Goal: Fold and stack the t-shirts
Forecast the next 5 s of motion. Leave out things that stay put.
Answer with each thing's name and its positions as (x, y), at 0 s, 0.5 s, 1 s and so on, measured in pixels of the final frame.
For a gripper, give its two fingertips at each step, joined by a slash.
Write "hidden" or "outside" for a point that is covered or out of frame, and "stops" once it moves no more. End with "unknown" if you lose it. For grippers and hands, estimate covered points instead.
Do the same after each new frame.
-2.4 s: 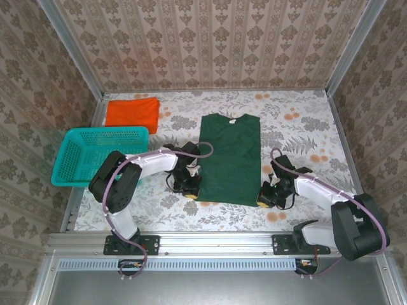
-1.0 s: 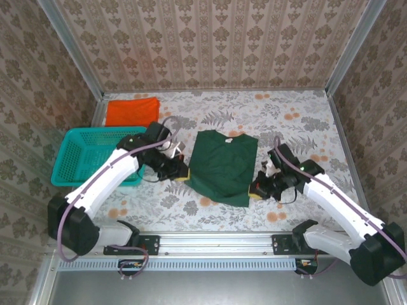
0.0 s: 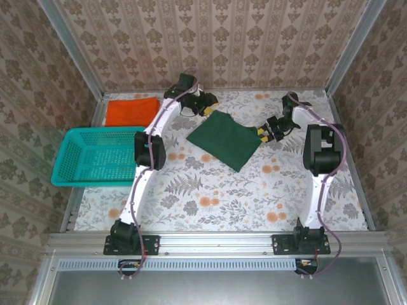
dark green t-shirt: (226, 140) (226, 140) (225, 140) (223, 162) (223, 175) (223, 174) (221, 169) stops
robot's left gripper: (212, 110)/(217, 104) (197, 107)/(207, 99) (211, 141)/(218, 140) (203, 174)/(210, 173) (193, 173)/(202, 171) (204, 161)/(210, 159) (192, 153)/(203, 149) (177, 139)/(196, 137) (177, 158)/(194, 156) (184, 170)/(197, 169) (186, 169)/(192, 169)
robot's right gripper: (258, 135)/(261, 139) (264, 123)/(269, 132) (227, 155)/(232, 160) (230, 172)/(234, 175) (235, 179)/(243, 184) (242, 156)/(245, 160) (248, 144)/(254, 152) (249, 152)/(261, 159) (246, 162)/(259, 167) (249, 169)/(262, 174) (249, 172)/(262, 177)

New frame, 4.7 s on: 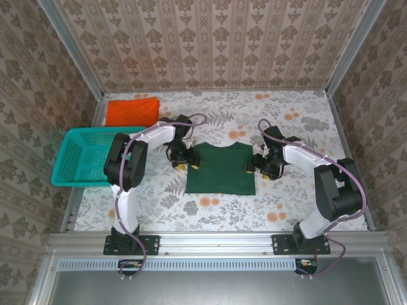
dark green t-shirt: (221, 169) (223, 168) (219, 154) (209, 137) (188, 123) (169, 113) (149, 107) (140, 107) (133, 115) stops
robot's left gripper: (185, 169)/(197, 169) (194, 164)/(197, 164) (198, 146)/(198, 146) (191, 118)/(191, 118) (169, 105)/(169, 105) (153, 92)/(153, 92) (138, 86)/(138, 86) (118, 87)/(118, 87) (77, 105)/(101, 105) (111, 73)/(136, 66) (175, 130)/(196, 131)
robot's right gripper: (249, 172)/(262, 177) (248, 170)/(261, 176) (252, 172)/(264, 178) (253, 174)/(265, 181) (256, 180)/(269, 187) (256, 177)/(269, 184) (254, 176)/(267, 182) (253, 176)/(266, 182) (253, 174)/(266, 180) (258, 158)/(273, 165) (283, 141)/(306, 151)

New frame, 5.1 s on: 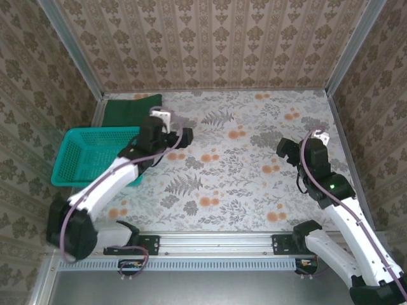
teal plastic basket: (100, 157) (100, 157) (102, 156) (106, 156) (115, 160) (116, 161) (118, 156) stops
robot's left gripper: (167, 130)/(189, 131) (116, 155)/(139, 149) (113, 164)/(136, 159) (124, 149)/(146, 147) (131, 138)/(152, 139) (117, 142)/(139, 140) (126, 150)/(148, 150) (122, 142)/(144, 142) stops
robot's right gripper: (285, 142)/(310, 152) (279, 150)/(303, 155) (275, 152)/(300, 154) (272, 157)/(295, 157) (268, 141)/(291, 141) (271, 142)/(294, 142) (278, 145)/(302, 147) (269, 146)/(291, 145) (274, 138)/(296, 139) stops

